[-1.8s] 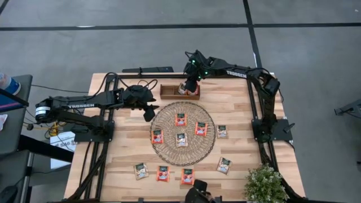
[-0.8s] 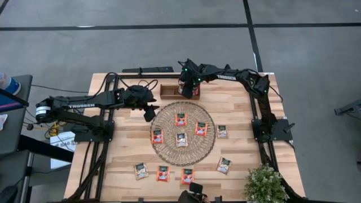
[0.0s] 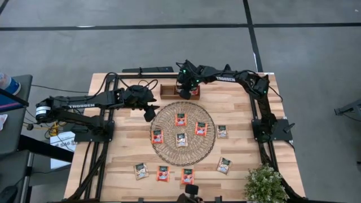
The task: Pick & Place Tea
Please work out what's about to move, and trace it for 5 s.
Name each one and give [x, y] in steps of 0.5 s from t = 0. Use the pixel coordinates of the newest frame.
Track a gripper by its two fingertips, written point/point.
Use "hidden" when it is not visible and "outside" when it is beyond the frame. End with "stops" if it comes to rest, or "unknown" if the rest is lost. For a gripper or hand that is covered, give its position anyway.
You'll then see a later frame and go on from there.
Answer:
robot's left gripper: [158, 100]/[160, 106] [158, 100]/[160, 106] [158, 99]/[161, 105] [158, 99]/[161, 105] [157, 103]/[159, 109] [153, 108]/[156, 113] stops
robot's right gripper: [180, 88]/[180, 88] [180, 88]/[180, 88] [181, 87]/[181, 86] [180, 84]/[181, 79] [190, 89]/[190, 84] [209, 111]/[209, 107] [219, 123]/[219, 119] [220, 129]/[219, 125] [222, 128]/[222, 124] [223, 130]/[223, 126] [223, 127]/[223, 127]

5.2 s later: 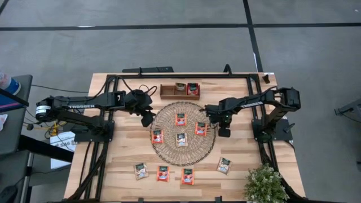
robot's left gripper: [154, 109]/[156, 114] [155, 108]/[157, 114] [155, 108]/[157, 113] [150, 105]/[153, 109] [149, 102]/[152, 106] [145, 98]/[147, 103] [142, 99]/[144, 103] stops
robot's right gripper: [223, 126]/[223, 126] [216, 111]/[216, 111] [195, 87]/[195, 87] [180, 82]/[180, 82] [180, 82]/[180, 82] [180, 82]/[180, 82] [180, 81]/[180, 81] [180, 85]/[180, 85] stops

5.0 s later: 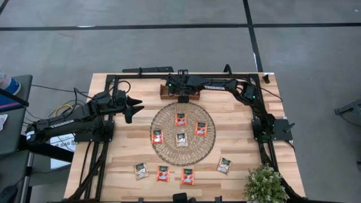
robot's right gripper: [181, 85]/[180, 85] [182, 82]/[182, 80] [198, 100]/[198, 97] [217, 131]/[216, 128] [226, 151]/[226, 149] [231, 166]/[231, 164] [224, 166]/[224, 163] [225, 164]/[225, 158] [226, 166]/[227, 160] [225, 163]/[226, 158] [226, 159]/[226, 159]

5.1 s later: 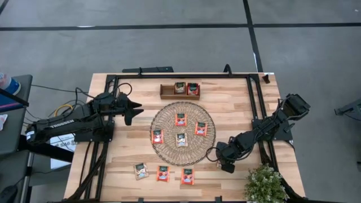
robot's right gripper: [226, 159]/[226, 158] [229, 154]/[229, 154] [223, 133]/[223, 133] [204, 100]/[204, 100] [192, 80]/[192, 80] [183, 82]/[183, 82] [183, 86]/[183, 86] [185, 89]/[185, 89] [184, 89]/[184, 89] [182, 89]/[181, 86] [190, 89]/[189, 85]

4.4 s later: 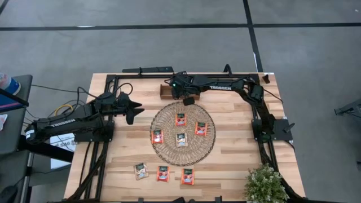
robot's left gripper: [143, 104]/[145, 109] [143, 104]/[145, 109] [144, 108]/[145, 112] [144, 110]/[145, 115] stops
robot's right gripper: [181, 89]/[181, 88] [189, 83]/[188, 80] [198, 115]/[197, 111] [186, 135]/[184, 131] [183, 140]/[180, 133] [184, 138]/[183, 132] [183, 136]/[182, 131] [183, 135]/[183, 133] [188, 137]/[187, 131] stops

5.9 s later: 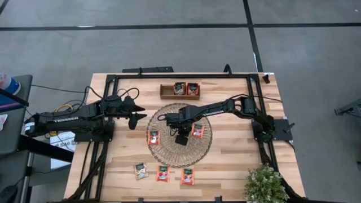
robot's right gripper: [184, 135]/[184, 134] [187, 129]/[187, 129] [179, 96]/[179, 96] [177, 83]/[177, 83] [177, 86]/[177, 86] [181, 85]/[181, 85] [179, 87]/[179, 87] [178, 86]/[178, 86] [181, 89]/[180, 87] [182, 81]/[182, 79] [196, 85]/[197, 82]

